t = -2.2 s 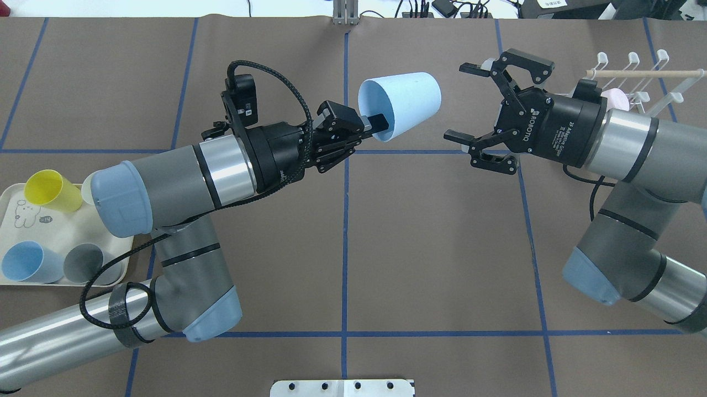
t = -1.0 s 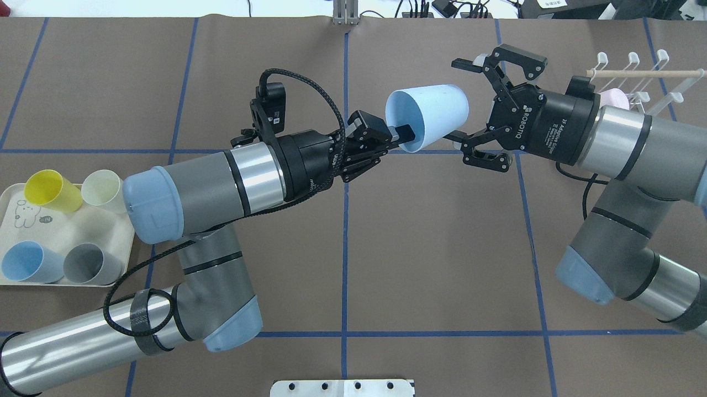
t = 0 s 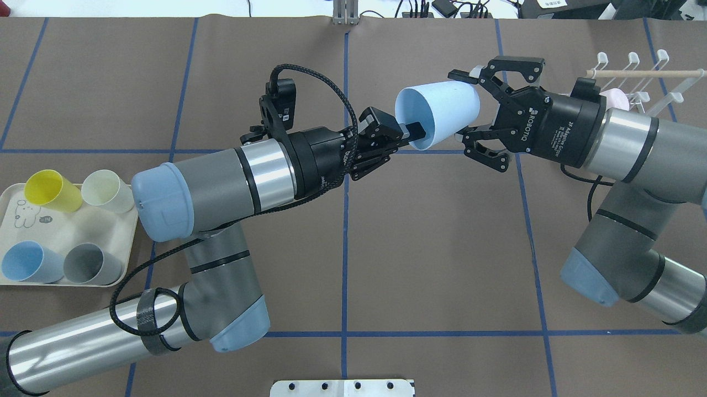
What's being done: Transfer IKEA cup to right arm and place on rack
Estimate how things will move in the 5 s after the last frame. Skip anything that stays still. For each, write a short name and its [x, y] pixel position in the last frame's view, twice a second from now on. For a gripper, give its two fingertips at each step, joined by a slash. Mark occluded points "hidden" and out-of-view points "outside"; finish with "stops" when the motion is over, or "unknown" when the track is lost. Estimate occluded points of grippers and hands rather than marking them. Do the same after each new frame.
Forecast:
light blue cup: [437, 112] [440, 113] [442, 114] [475, 105] [523, 90] [605, 69] [656, 80] [672, 89] [673, 92] [665, 90] [660, 92]
robot's left gripper: [421, 131]/[421, 130] [417, 137]/[426, 122] [400, 144]/[423, 106] [384, 143]/[405, 107] [359, 140]/[380, 107] [347, 134]/[368, 103] [345, 131]/[366, 100] [346, 133]/[367, 103] stops
robot's right gripper: [449, 76]/[439, 119] [449, 75]/[439, 118] [451, 76]/[441, 119] [474, 70]/[465, 109] [530, 56]/[530, 87] [610, 35]/[627, 52] [664, 43]/[694, 50] [673, 57]/[703, 64] [673, 61]/[703, 69] [664, 60]/[694, 67] [659, 61]/[688, 68]

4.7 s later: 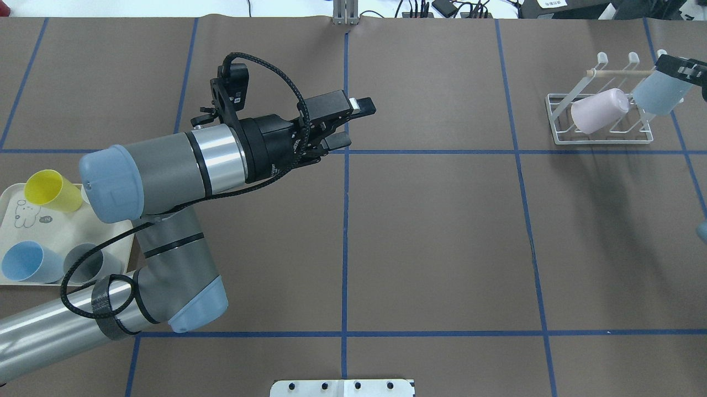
light blue cup: [662, 89] [659, 93] [657, 97] [654, 101] [647, 106] [636, 111] stops
robot's left gripper: [350, 136]/[372, 106] [350, 136]/[371, 106] [350, 135]/[372, 104] [350, 135]/[372, 104] [349, 135]/[370, 105] [338, 129]/[361, 102] [248, 114]/[284, 110] [121, 118]/[162, 137] [26, 126]/[59, 150] outside/[27, 158] outside/[27, 166]
robot's right gripper: [661, 60]/[691, 67] [658, 64]/[688, 70] [656, 68]/[685, 75] [654, 73]/[683, 79] [638, 75]/[669, 81] [629, 72]/[670, 81] [620, 72]/[660, 80] [601, 86]/[639, 93] [584, 99]/[619, 106] [582, 118]/[615, 122] [583, 126]/[615, 129]

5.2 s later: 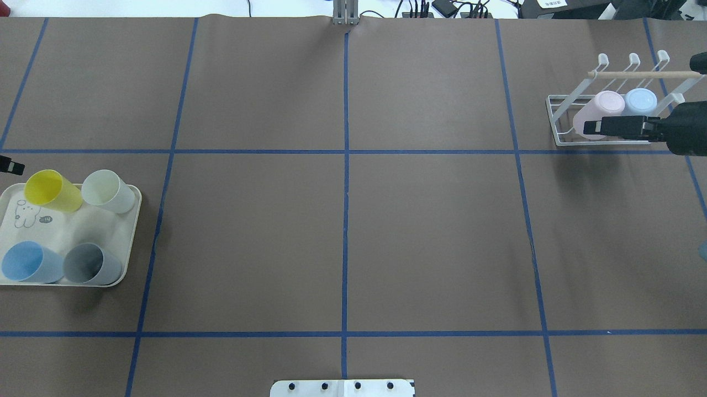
yellow cup: [53, 191] [53, 191] [53, 191] [53, 191] [53, 191] [72, 164] [102, 120] [133, 77] [242, 88] [353, 110] [351, 104]
robot's left gripper: outside/[25, 171] [6, 174]/[40, 182] [10, 180]/[43, 187] [18, 184]/[51, 191] [38, 185]/[58, 189] [38, 171]/[39, 172] [8, 119]/[9, 119] [95, 68]/[96, 68] [245, 102]/[246, 101] [345, 119]/[345, 119] [342, 118]/[342, 117]
robot's right gripper: [585, 128]/[617, 132] [586, 130]/[619, 133] [585, 129]/[618, 133] [585, 129]/[618, 133] [585, 129]/[618, 133] [583, 127]/[616, 131] [583, 126]/[615, 130] [582, 120]/[611, 131] [571, 123]/[593, 145] [568, 116]/[581, 150] [558, 78]/[560, 128]

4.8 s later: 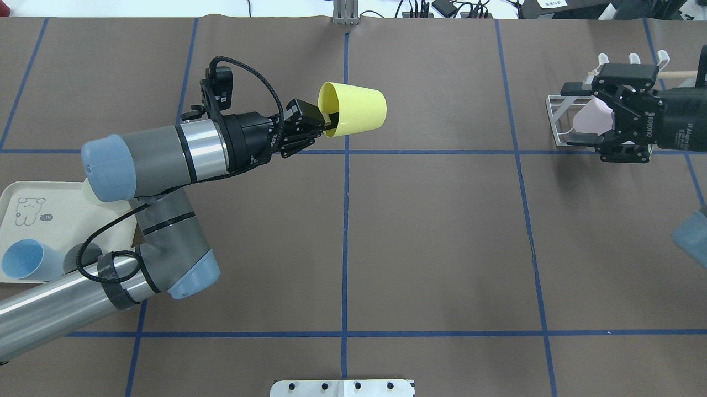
yellow cup: [351, 109] [354, 97] [377, 92] [388, 90] [390, 90] [395, 87] [399, 85] [402, 84] [406, 83] stops
robot's left gripper: [343, 119]/[344, 119] [349, 110]/[350, 109] [372, 107]/[373, 106] [383, 107]/[383, 106] [384, 107]/[384, 106] [389, 104]/[389, 103] [392, 103]/[393, 101] [397, 102]/[397, 100] [400, 101]/[400, 99] stops
robot's right gripper: [562, 94]/[568, 138] [551, 66]/[551, 119] [522, 59]/[519, 114] [490, 50]/[483, 109] [460, 52]/[453, 112] [447, 59]/[440, 118] [446, 56]/[436, 117] [445, 47]/[432, 110] [440, 51]/[427, 112] [435, 51]/[423, 108] [431, 54]/[421, 101]

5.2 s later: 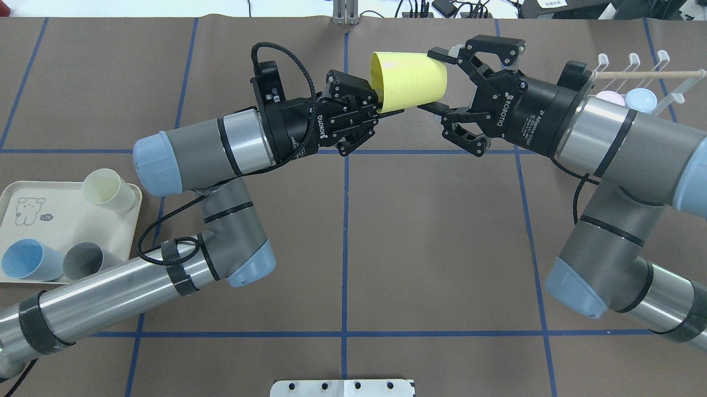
yellow cup: [409, 81] [437, 82] [465, 83] [550, 70] [648, 66] [690, 74] [699, 79] [705, 84] [702, 83] [698, 84] [693, 88]
robot's left gripper: [403, 102]/[404, 95] [387, 111]/[390, 72] [357, 90]/[370, 53] [343, 81]/[364, 54] [339, 81]/[360, 54] [336, 82]/[357, 56] [332, 84]/[353, 58] stops
robot's right gripper: [430, 55]/[421, 100] [435, 52]/[426, 96] [482, 56]/[480, 91] [550, 43]/[566, 64] [653, 49]/[684, 54] outside outside [706, 68]/outside [701, 66]/outside [698, 65]/outside [690, 71]/outside

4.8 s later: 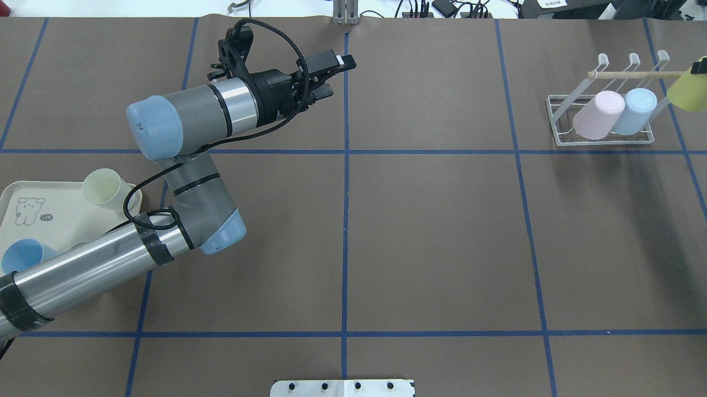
yellow cup: [696, 86] [687, 92] [668, 107] stops
robot's left gripper: [333, 88]/[354, 62] [333, 88]/[354, 63] [333, 88]/[354, 62] [302, 86]/[327, 74] [162, 49]/[193, 62] [39, 69]/[74, 90] outside/[20, 169] outside/[4, 227] outside/[14, 242] [9, 251]/[37, 266] [25, 262]/[34, 266]
robot's right gripper: [694, 68]/outside [685, 75]/outside [677, 79]/outside [672, 75]/outside [663, 74]/[700, 82] [658, 98]/[692, 105] [657, 107]/[691, 114] [657, 116]/[690, 122] [665, 126]/[698, 131] [666, 128]/[699, 133] [672, 134]/[704, 140]

